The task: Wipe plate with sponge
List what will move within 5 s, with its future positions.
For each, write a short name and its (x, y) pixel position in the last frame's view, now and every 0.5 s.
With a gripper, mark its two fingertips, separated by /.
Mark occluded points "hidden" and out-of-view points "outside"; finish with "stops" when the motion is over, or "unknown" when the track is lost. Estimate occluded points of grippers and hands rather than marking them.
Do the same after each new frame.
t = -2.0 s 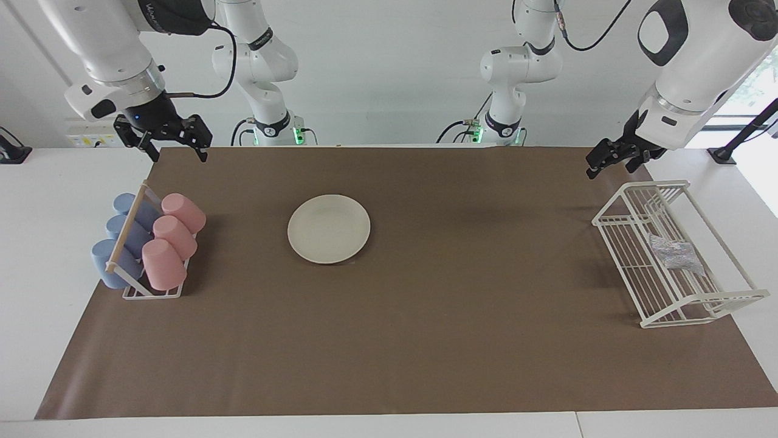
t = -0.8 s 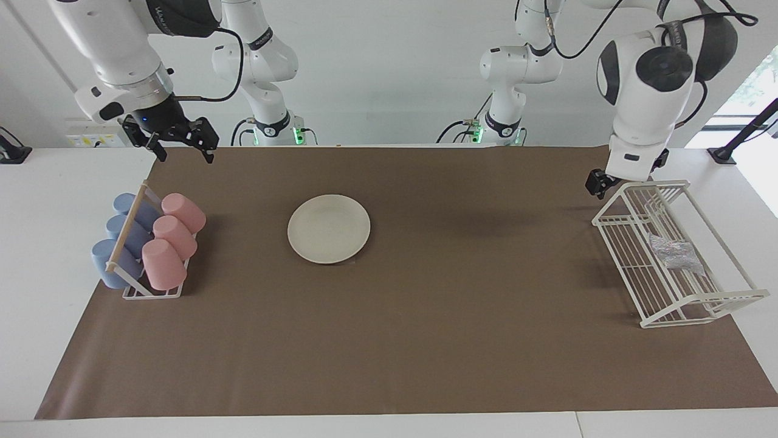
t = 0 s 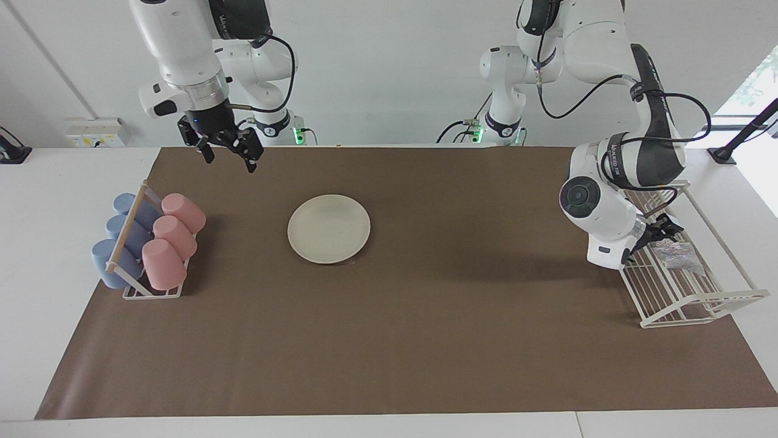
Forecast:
silver mesh sponge: (676, 254) (676, 254) (680, 256) (668, 240) (614, 212) (577, 172) (514, 156) (460, 140) (445, 137) stops
robot's left gripper: (634, 257)/(673, 238) (650, 257)/(680, 241) (665, 252)/(667, 251) (658, 247)/(659, 246) (608, 202)/(610, 201) (588, 162)/(588, 162) (529, 141)/(529, 141) (467, 123)/(467, 125) (460, 125)/(460, 126) stops
robot's right gripper: (213, 162)/(252, 170) (263, 154)/(290, 172) (284, 146)/(307, 174) (355, 142)/(375, 172) (360, 138)/(381, 168) (369, 131)/(391, 159) (373, 134)/(392, 163) (429, 123)/(438, 153) (439, 118)/(449, 145) (441, 120)/(451, 144) (446, 136)/(448, 140)

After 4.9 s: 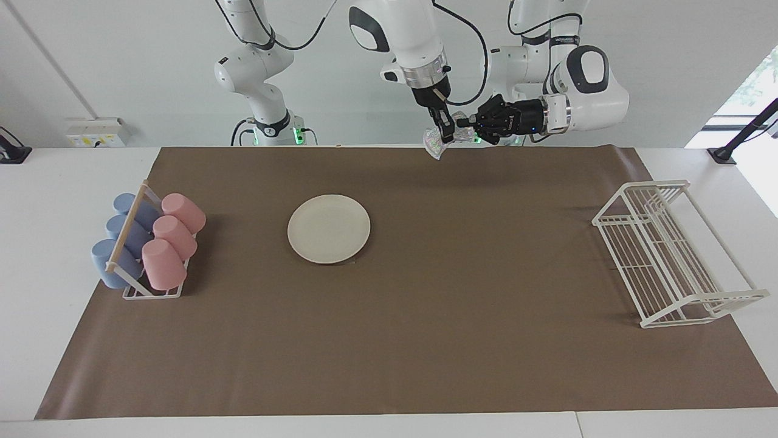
silver mesh sponge: (445, 137) (441, 140) (384, 175) (353, 202) (336, 211) (309, 220) (325, 222) (332, 226) (321, 230) (335, 224) (337, 224)
robot's left gripper: (460, 124)/(460, 125) (459, 117)/(458, 129) (466, 112)/(467, 139) (503, 131)/(512, 152) (536, 143)/(558, 155) (553, 147)/(580, 154) (552, 148)/(579, 154) (554, 151)/(581, 156) stops
robot's right gripper: (445, 134)/(449, 142) (444, 138)/(445, 140) (379, 181)/(380, 184) (345, 208)/(346, 210) (335, 212)/(336, 215) (308, 223)/(310, 225) (342, 213)/(344, 215) (331, 226)/(332, 228) (314, 233)/(315, 235) (333, 226)/(335, 228) (340, 223)/(342, 225)

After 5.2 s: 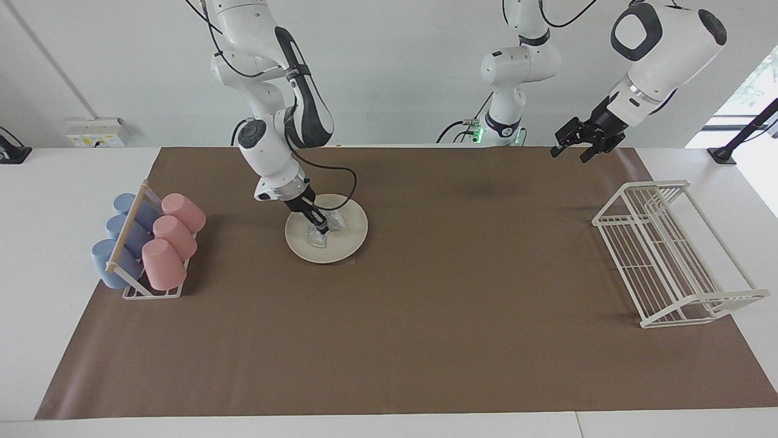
silver mesh sponge: (325, 230) (329, 228) (356, 214) (379, 191) (394, 157) (408, 141) (427, 147) (429, 147) stops
robot's left gripper: (554, 154)/(582, 159) (554, 155)/(582, 159) (555, 156)/(582, 161) (551, 157)/(578, 162) (518, 148)/(535, 160) (485, 125)/(491, 146) (450, 116)/(456, 143) (442, 125)/(447, 145) (443, 132)/(446, 145) (443, 137)/(443, 138) (443, 138)/(444, 139)
robot's right gripper: (322, 231)/(324, 232) (327, 229)/(329, 231) (350, 219)/(352, 221) (378, 196)/(380, 199) (389, 158)/(391, 160) (410, 142)/(411, 145) (429, 148)/(430, 151) (429, 148)/(430, 151) (429, 148)/(430, 151) (429, 149)/(430, 152) (406, 142)/(417, 161)

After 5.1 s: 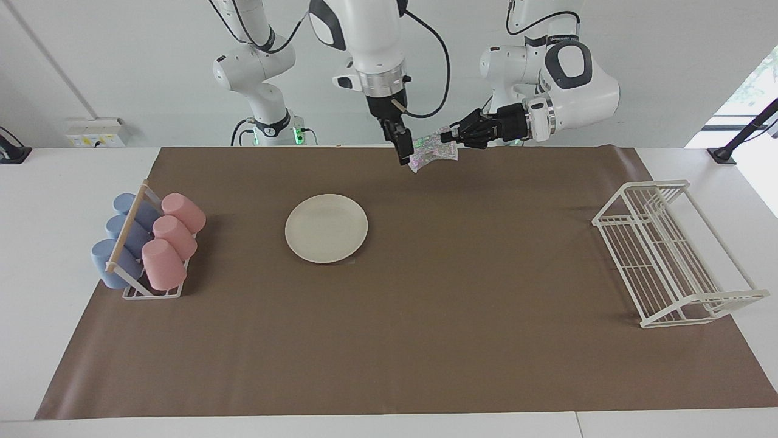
silver mesh sponge: (433, 150) (460, 166) (496, 177) (546, 171) (592, 167) (638, 180) (662, 206) (668, 227) (671, 240) stops
robot's left gripper: (444, 139)/(444, 140) (469, 153)/(470, 154) (504, 166)/(505, 166) (542, 156)/(543, 156) (583, 156)/(585, 155) (623, 167)/(625, 166) (648, 205)/(650, 204) (659, 231)/(661, 230) (656, 234)/(658, 233) (648, 241)/(663, 232) (630, 246)/(665, 225)
robot's right gripper: (390, 142)/(404, 163) (283, 157)/(312, 174) (224, 165)/(264, 166) (184, 168)/(228, 165) (180, 164)/(224, 161) (172, 163)/(215, 161) stops

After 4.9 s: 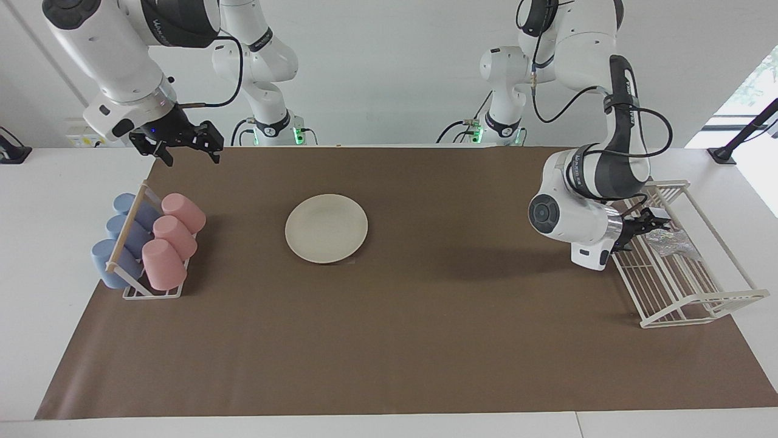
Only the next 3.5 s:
robot's left gripper: (631, 246)/(666, 226) (626, 229)/(662, 204) (630, 199)/(662, 175) (621, 162)/(659, 147) (604, 149)/(641, 143) (594, 164)/(631, 157) (591, 167)/(630, 161) (582, 166)/(620, 161)

